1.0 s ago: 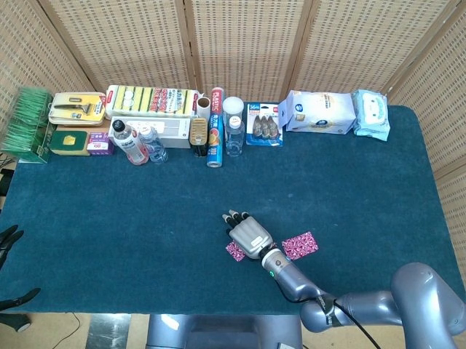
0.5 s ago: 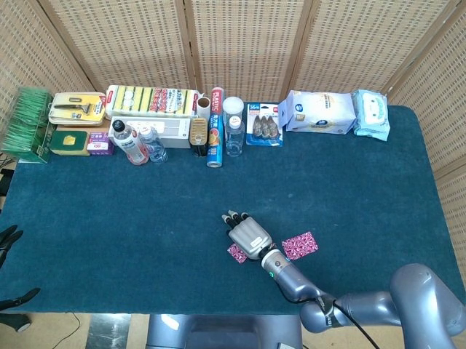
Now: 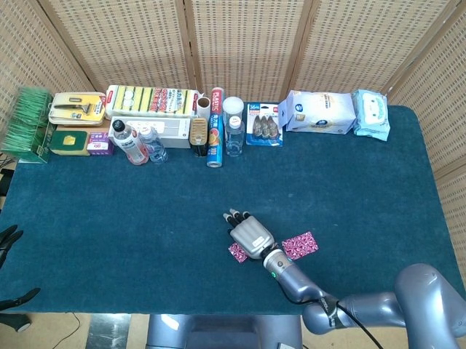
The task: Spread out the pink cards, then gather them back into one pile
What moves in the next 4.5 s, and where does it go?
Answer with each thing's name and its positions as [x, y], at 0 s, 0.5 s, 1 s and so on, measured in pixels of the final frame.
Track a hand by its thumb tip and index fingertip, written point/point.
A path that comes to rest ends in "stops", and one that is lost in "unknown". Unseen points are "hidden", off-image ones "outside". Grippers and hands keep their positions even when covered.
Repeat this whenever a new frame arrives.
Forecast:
pink patterned card: [246, 245] [261, 240] [286, 233] [298, 237] [301, 241] [300, 244] stops
right robot hand: [250, 254]/[231, 233] [265, 250]/[246, 226] [290, 245]/[273, 218] [301, 251]/[287, 222] [307, 253]/[292, 225] [308, 255]/[294, 226] [305, 256]/[292, 228] [303, 258]/[290, 230] [302, 258]/[289, 228] [303, 249]/[290, 220]

